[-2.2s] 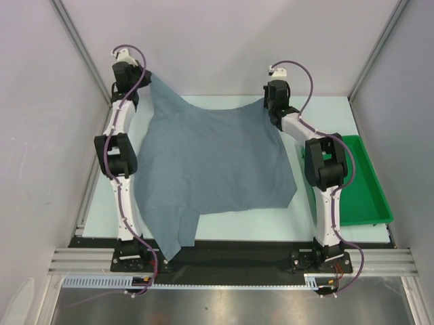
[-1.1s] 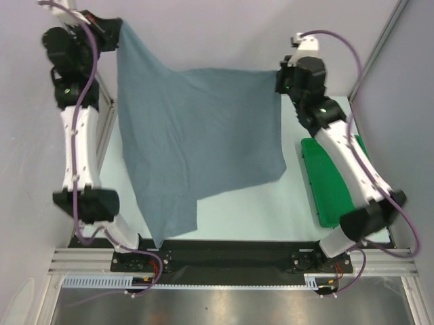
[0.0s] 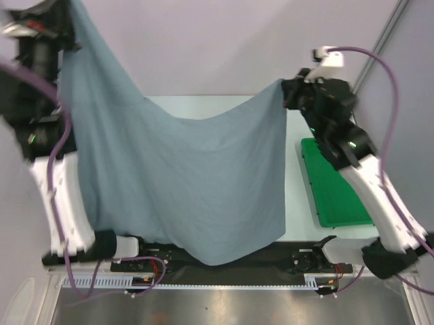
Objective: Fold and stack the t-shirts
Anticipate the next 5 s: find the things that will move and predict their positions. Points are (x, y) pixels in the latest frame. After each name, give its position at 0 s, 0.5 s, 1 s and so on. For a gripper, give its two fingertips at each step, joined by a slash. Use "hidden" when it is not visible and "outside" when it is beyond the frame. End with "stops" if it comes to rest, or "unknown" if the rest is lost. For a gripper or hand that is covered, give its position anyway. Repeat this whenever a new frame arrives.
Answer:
blue-grey t-shirt: (176, 169) (210, 177) (210, 171) (209, 166) (208, 162) (207, 160) (207, 162) (206, 157) (202, 119) (191, 124) (187, 157)
robot's left gripper: outside (163, 85)/(163, 85) (160, 78)/(160, 78) (158, 75)/(158, 75) (151, 62)/(151, 62) (153, 68)/(153, 68) (150, 74)/(150, 74) (147, 67)/(147, 67) (118, 9)/(118, 9) (10, 27)/(10, 27) outside
robot's right gripper: (285, 81)/(285, 81) (276, 114)/(276, 114) (276, 108)/(276, 108) (281, 105)/(281, 105) (285, 102)/(285, 102) (285, 103)/(285, 103) (285, 111)/(285, 111) (285, 109)/(285, 109) (301, 65)/(301, 65) (365, 53)/(365, 53) (374, 62)/(374, 62)

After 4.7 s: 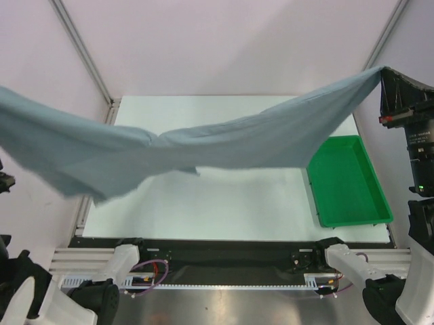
blue-grey t-shirt: (183, 144) (190, 169) (209, 176) (209, 168) (210, 164) (210, 163) (211, 165) (212, 170) (212, 172) stops
robot's left gripper: outside outside (138, 64)/(138, 64) (144, 75)/(144, 75) (145, 72)/(145, 72) (151, 75)/(151, 75) (150, 85)/(150, 85) (150, 105)/(150, 105) (142, 117)/(142, 117) (139, 128)/(139, 128) (144, 143)/(144, 143)
robot's right gripper: (385, 64)/(385, 64) (333, 47)/(333, 47) (273, 87)/(273, 87) (267, 91)/(267, 91) (273, 87)/(273, 87) (272, 92)/(272, 92) (281, 98)/(281, 98) (288, 104)/(288, 104) (285, 110)/(285, 110) (285, 117)/(285, 117) (285, 122)/(285, 122)

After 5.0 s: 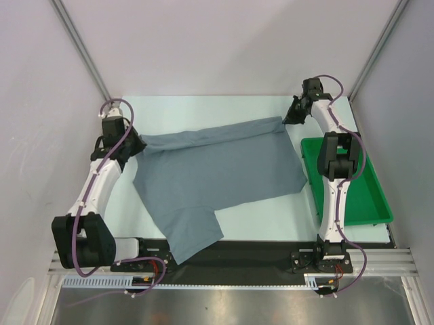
robot's left gripper: (144, 143)/(144, 143) (146, 151)/(146, 151) (148, 158)/(148, 158) (148, 165)/(148, 165) (141, 169)/(151, 162) (139, 144)/(147, 138) (135, 134)/(140, 129) (138, 138)/(142, 131) (140, 137)/(143, 129) (141, 139)/(142, 135) (141, 139)/(142, 138)
robot's right gripper: (285, 123)/(285, 123) (283, 135)/(283, 135) (286, 134)/(286, 134) (289, 136)/(289, 136) (284, 136)/(296, 140) (272, 104)/(288, 109) (268, 110)/(283, 114) (271, 111)/(285, 115) (272, 108)/(286, 112) (272, 112)/(285, 116) (275, 119)/(284, 122)

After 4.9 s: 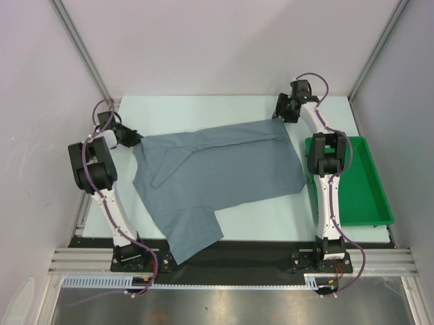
robot's left gripper: (141, 139)/(142, 137) (141, 139)/(141, 138) (138, 136)/(138, 136) (133, 130)/(136, 125) (127, 128)/(131, 121) (152, 156)/(153, 155) (152, 164)/(153, 164) (153, 171)/(153, 171) (152, 160)/(159, 154) (161, 144)/(167, 140) (167, 143)/(172, 140)
robot's right gripper: (274, 118)/(284, 121) (282, 120)/(283, 121) (283, 116)/(283, 116) (283, 116)/(284, 116) (285, 110)/(299, 117) (284, 126)/(284, 126) (285, 133)/(285, 133) (290, 134)/(290, 134) (279, 131)/(280, 131) (263, 131)/(264, 131) (270, 129)/(270, 129)

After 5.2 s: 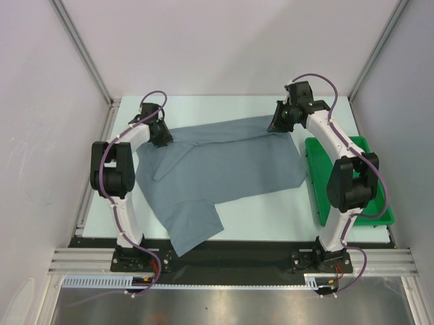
robot's left gripper: (167, 144)/(172, 142) (170, 142)/(170, 141) (170, 144)/(172, 143) (172, 143)/(172, 143) (186, 158)/(186, 158) (198, 164)/(198, 164) (185, 156)/(190, 154) (160, 132)/(160, 132) (153, 132)/(153, 132) (146, 139)/(146, 139) (141, 134)/(141, 134)
robot's right gripper: (269, 130)/(269, 130) (268, 131)/(269, 131) (268, 132)/(268, 132) (268, 132)/(268, 132) (266, 135)/(267, 136) (266, 138)/(266, 138) (265, 138)/(266, 138) (258, 125)/(259, 125) (258, 123)/(258, 123) (263, 125)/(263, 125) (264, 119)/(266, 120)

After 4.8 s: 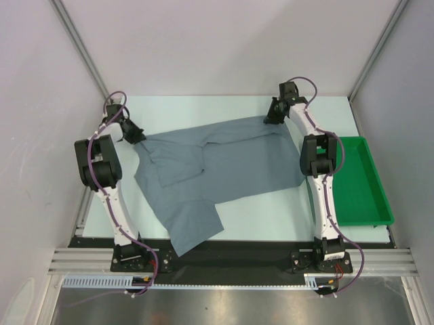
blue-grey t-shirt: (212, 170) (212, 169) (212, 169) (212, 169) (208, 169) (201, 168) (198, 167) stops
robot's left gripper: (144, 138)/(144, 138) (134, 127)/(137, 123) (151, 129)/(155, 126) (158, 173)/(161, 170) (154, 177)/(157, 174) (142, 165)/(145, 162) (136, 159)/(141, 154) (138, 160)/(144, 155) (137, 158)/(143, 154) (138, 163)/(144, 159) (138, 164)/(144, 160)
robot's right gripper: (265, 122)/(267, 122) (263, 116)/(267, 117) (275, 115)/(283, 118) (267, 159)/(277, 161) (272, 161)/(282, 163) (279, 168)/(289, 171) (278, 188)/(285, 191) (276, 184)/(278, 185) (258, 160)/(266, 163) (271, 169)/(277, 172) (269, 170)/(275, 173)

